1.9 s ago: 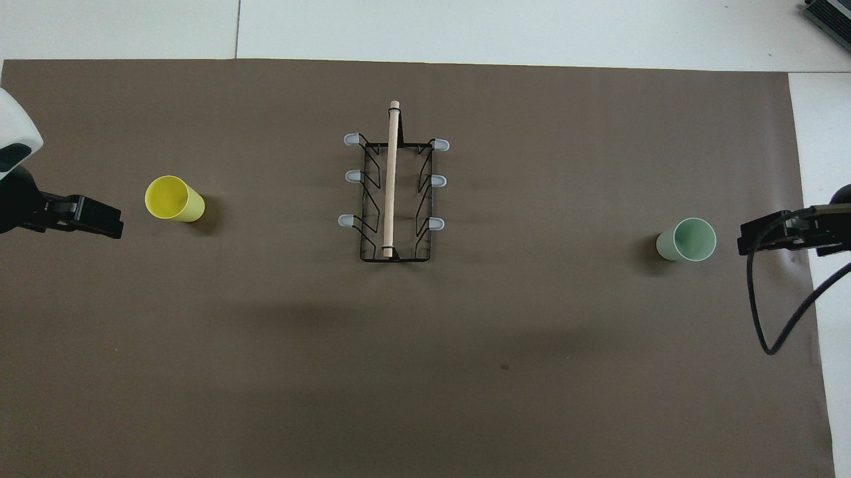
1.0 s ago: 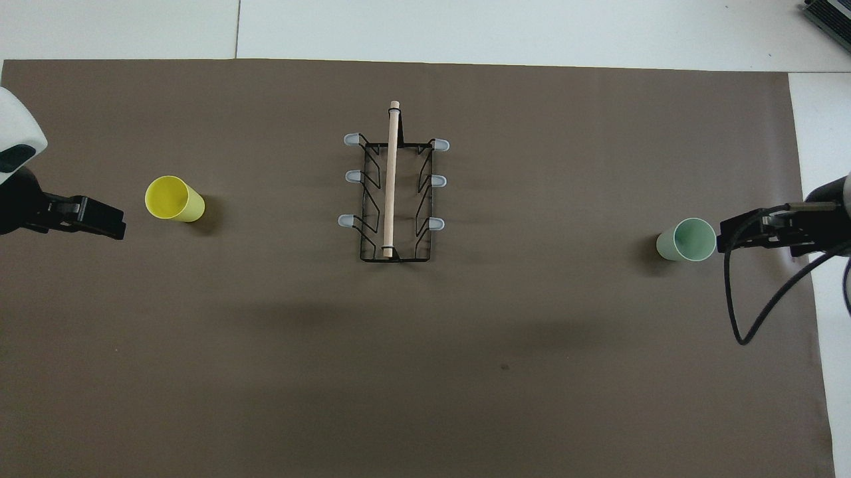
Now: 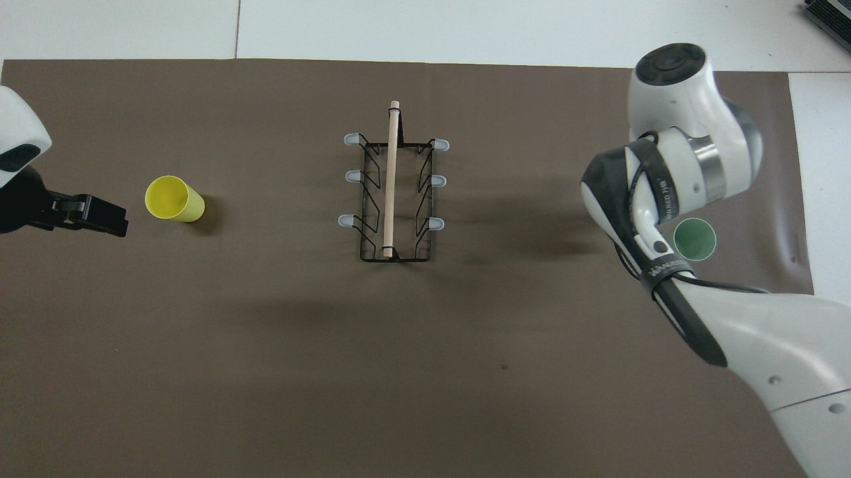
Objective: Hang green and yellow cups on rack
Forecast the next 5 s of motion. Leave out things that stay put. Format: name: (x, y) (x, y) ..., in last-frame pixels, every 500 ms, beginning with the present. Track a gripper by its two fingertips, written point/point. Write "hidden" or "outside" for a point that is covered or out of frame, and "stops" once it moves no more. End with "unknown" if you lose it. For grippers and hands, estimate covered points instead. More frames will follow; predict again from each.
green cup: (687, 240) (687, 240) (687, 240) (687, 240) (687, 240) (690, 240) (672, 226) hidden (599, 199) (551, 181) (507, 171)
robot's left gripper: (119, 228)/(51, 223) (120, 216)/(56, 217) (114, 179)/(59, 194) (110, 154)/(69, 187) (99, 126)/(90, 176) (108, 145)/(116, 190) (121, 175)/(133, 216) (139, 183)/(158, 221) (159, 180)/(180, 216) (167, 184)/(188, 220) (182, 182)/(206, 218)
robot's right gripper: (685, 190)/(643, 221) (665, 207)/(656, 252) (668, 215)/(669, 261) (677, 218)/(680, 264) (691, 216)/(694, 261) (693, 223)/(695, 258) (679, 206)/(675, 240) (654, 205)/(638, 240) (617, 192)/(593, 226) (559, 173)/(533, 203) (506, 156)/(477, 184)

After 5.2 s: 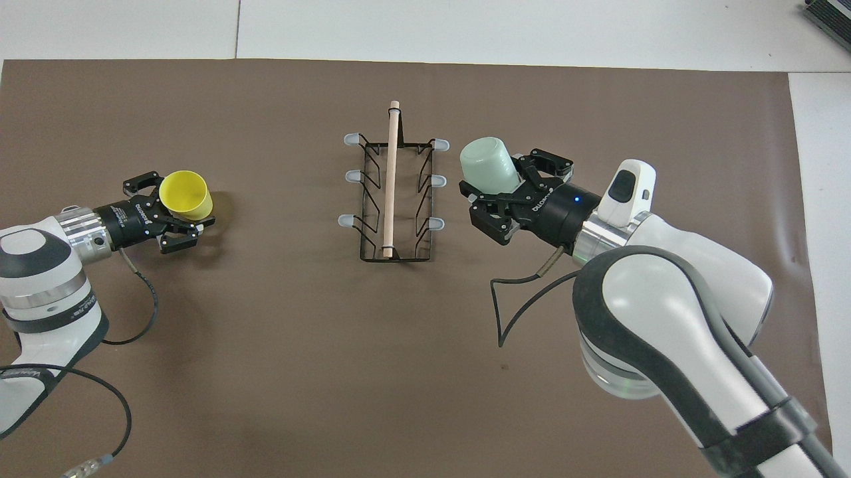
yellow cup: (186, 195) (215, 183) (206, 167) (179, 154) (181, 155) (218, 165) (276, 183) (320, 198) (327, 197) (331, 200) (345, 215)
green cup: (491, 169) (483, 183) (460, 199) (452, 203) (438, 209) (430, 215) (432, 216) (430, 221) stops
robot's left gripper: (187, 180)/(211, 216) (206, 172)/(226, 198) (201, 154)/(222, 183) (164, 133)/(185, 170) (168, 123)/(170, 167) (231, 137)/(213, 176) (282, 155)/(254, 187) (330, 174)/(295, 197) (345, 181)/(309, 201) (355, 188)/(321, 209) (362, 201)/(329, 220)
robot's right gripper: (494, 159)/(464, 186) (482, 170)/(452, 195) (458, 183)/(430, 211) (451, 183)/(424, 214) (438, 190)/(412, 221) (428, 195)/(403, 227) (431, 196)/(408, 226) (439, 198)/(408, 237) (459, 184)/(423, 225) (505, 168)/(470, 213) (575, 153)/(547, 202)

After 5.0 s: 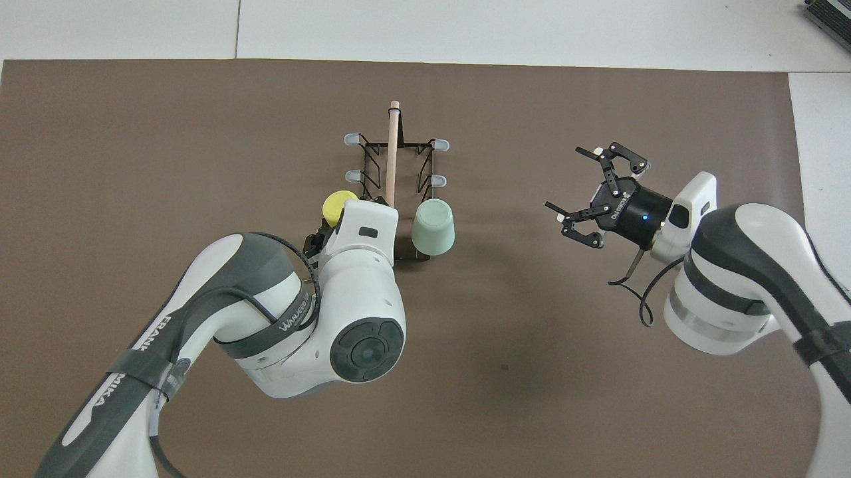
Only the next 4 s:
robot's left gripper: (362, 201)/(329, 220) (365, 190)/(319, 220) (323, 145)/(278, 181) (245, 122)/(194, 150) (165, 155)/(103, 165) (117, 195)/(50, 193) (107, 218)/(36, 210) (116, 237)/(45, 227) (117, 243)/(47, 234)
robot's right gripper: (574, 153)/(546, 202) (639, 155)/(622, 206) (680, 156)/(662, 207) (715, 158)/(683, 206) (769, 188)/(713, 216) (828, 243)/(759, 246) (838, 260)/(767, 257) (842, 258)/(769, 257) (835, 254)/(761, 255)

